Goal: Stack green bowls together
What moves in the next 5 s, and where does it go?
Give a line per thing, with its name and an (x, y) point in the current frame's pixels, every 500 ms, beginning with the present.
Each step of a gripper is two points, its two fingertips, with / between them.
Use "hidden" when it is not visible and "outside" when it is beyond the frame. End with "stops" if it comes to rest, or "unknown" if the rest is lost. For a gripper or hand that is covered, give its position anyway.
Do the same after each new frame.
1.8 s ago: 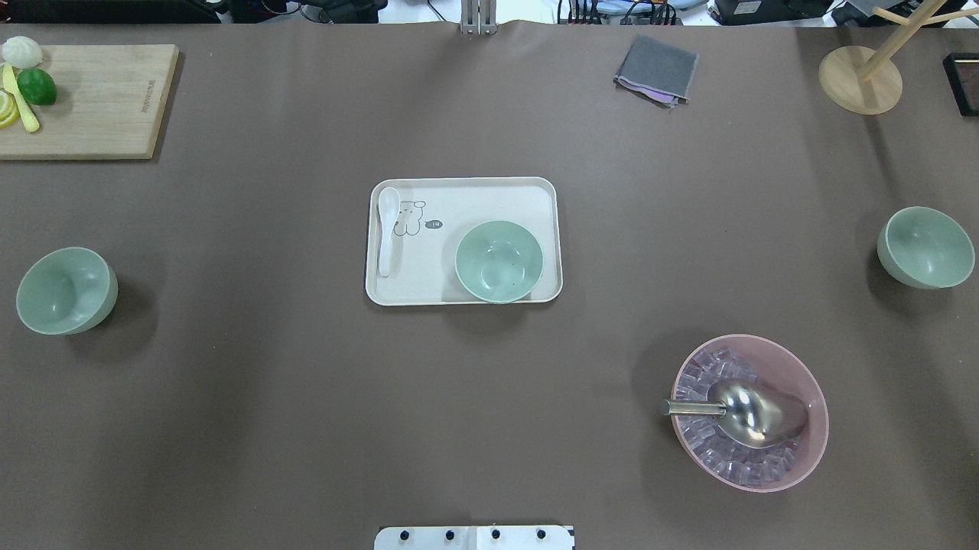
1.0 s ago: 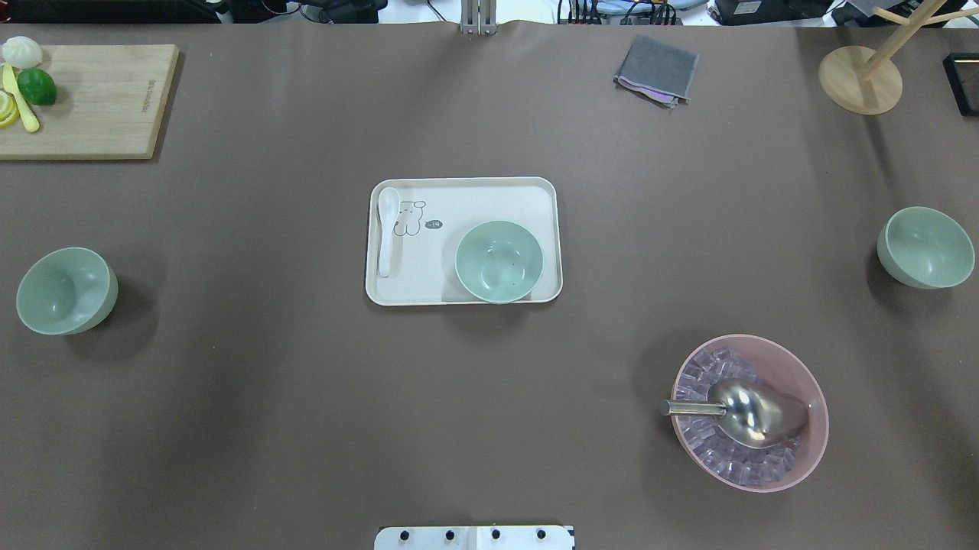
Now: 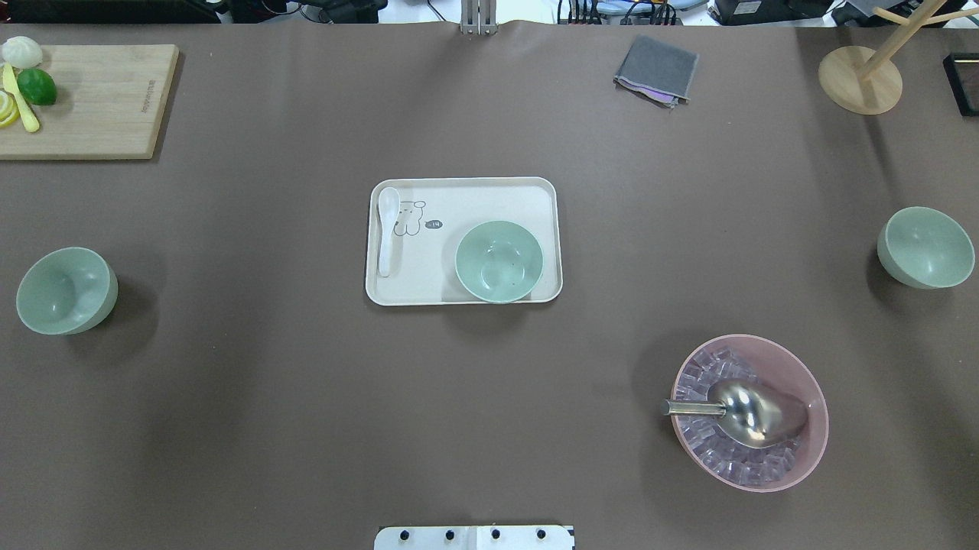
green bowl: (67, 290) (67, 290) (67, 290) (67, 290) (67, 290) (67, 290) (67, 290) (65, 296) (99, 276) (179, 235) (354, 225)
robot's left gripper: outside outside outside outside/(14, 262) outside/(20, 277) (14, 281)/(31, 286) (21, 286)/(33, 289) (30, 285)/(32, 286) (67, 261)/(69, 261) (156, 227)/(158, 227) (317, 226)/(319, 226)
robot's right gripper: outside outside (959, 237)/outside (956, 235)/outside (958, 237)/outside (959, 239)/outside (960, 239)/outside (960, 240)/outside (962, 243)/outside (966, 250)/outside (966, 252)/outside

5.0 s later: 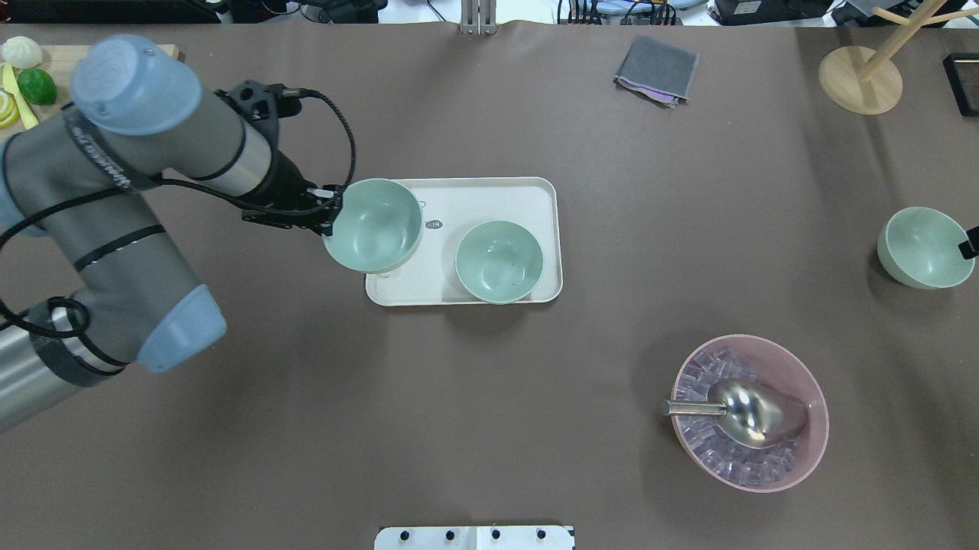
green bowl: (373, 225) (462, 233) (497, 249) (505, 255) stops
robot's left gripper: (327, 229)/(330, 229) (413, 242)/(416, 241) (454, 258)/(457, 257) (459, 261)/(461, 260) (460, 259)/(462, 258) (457, 260)/(459, 259) (458, 263)/(460, 262) (457, 265)/(459, 264) (458, 264)/(460, 264) (445, 262)/(473, 258) (330, 241)/(389, 244)

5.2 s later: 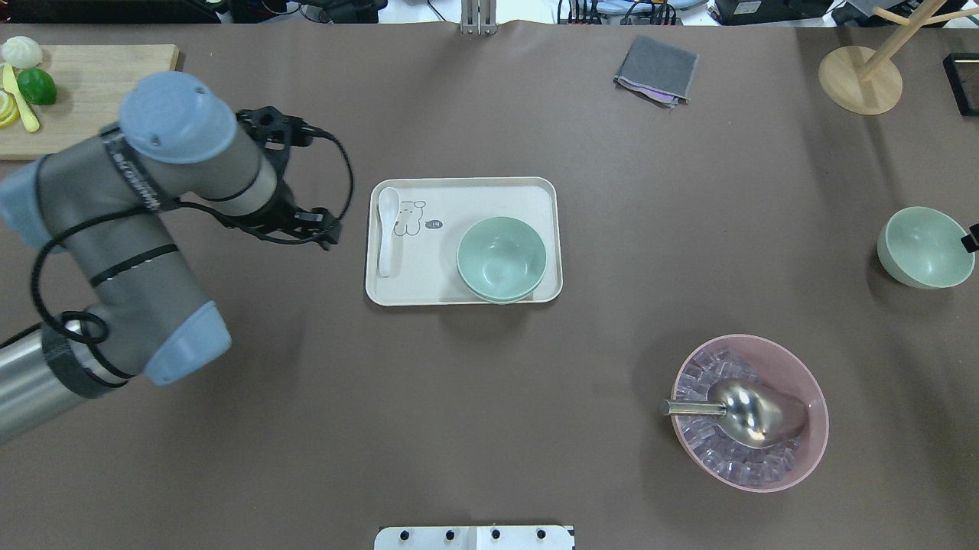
robot's left gripper: (254, 229)/(312, 241) (77, 208)/(133, 230) (55, 214)/(110, 236) (53, 216)/(109, 237) (54, 215)/(110, 237) (55, 215)/(110, 237) (65, 226)/(118, 246) stops
robot's right gripper: (973, 246)/outside outside outside (977, 210)/outside (971, 224)/outside (967, 242)/outside (970, 246)/outside (966, 244)/outside (963, 244)/outside stops

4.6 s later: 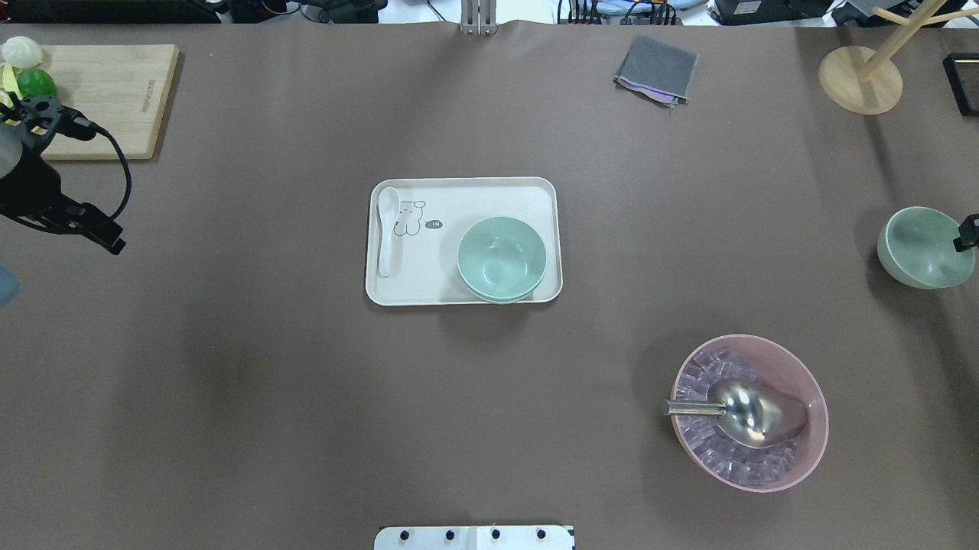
green bowl: (925, 247) (925, 247) (924, 247) (906, 233) (836, 176) (717, 147) (578, 163) (512, 215) (496, 239) (497, 248) (501, 254)
robot's left gripper: (66, 228)/(118, 248) (66, 229)/(118, 248) (66, 228)/(119, 248) (66, 228)/(119, 248) (64, 229)/(117, 248) (40, 228)/(94, 247) outside outside outside stops
robot's right gripper: (959, 245)/outside (958, 247)/(977, 246) (960, 247)/(973, 246) (952, 235)/(955, 235) (899, 179)/(902, 180) (747, 145)/(750, 146) (624, 180)/(627, 181) (557, 232)/(560, 233) (539, 257)/(541, 259) (542, 268)/(545, 269) (546, 270)/(549, 271)

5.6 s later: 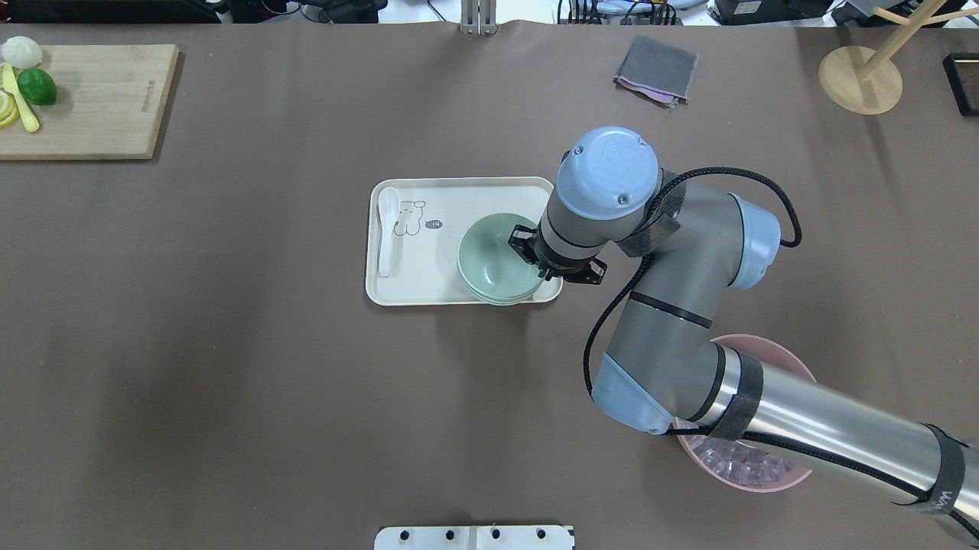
robot's right gripper: (546, 270)/(548, 272) (545, 270)/(548, 271) (545, 268)/(547, 269) (544, 267)/(546, 269) (543, 264)/(545, 265) (536, 261)/(539, 263) (537, 263)/(540, 264) (537, 262)/(539, 264) (532, 256)/(552, 262) (561, 211)/(617, 223) (774, 184)/(836, 179)

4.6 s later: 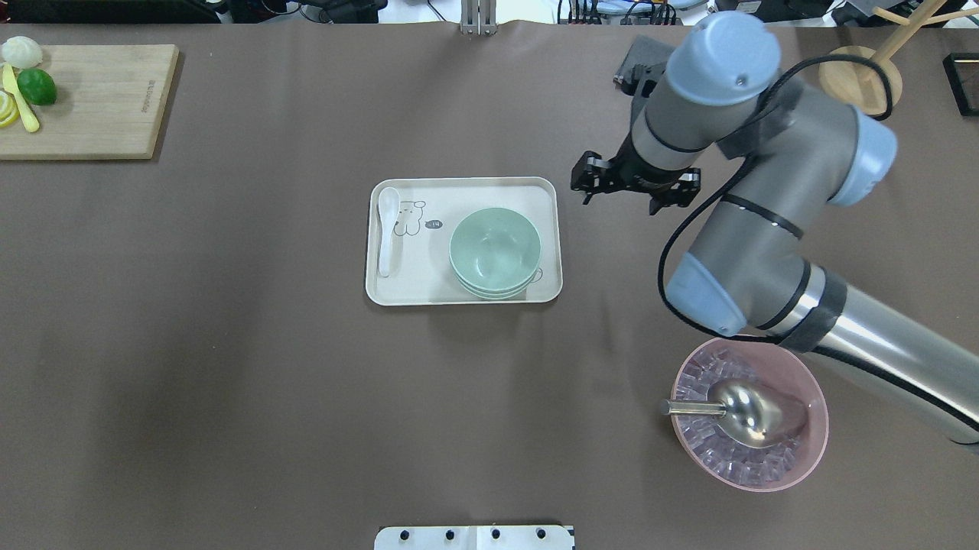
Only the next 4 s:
robot's right gripper: (596, 198)/(656, 207) (839, 191)/(902, 182) outside outside outside outside outside outside outside

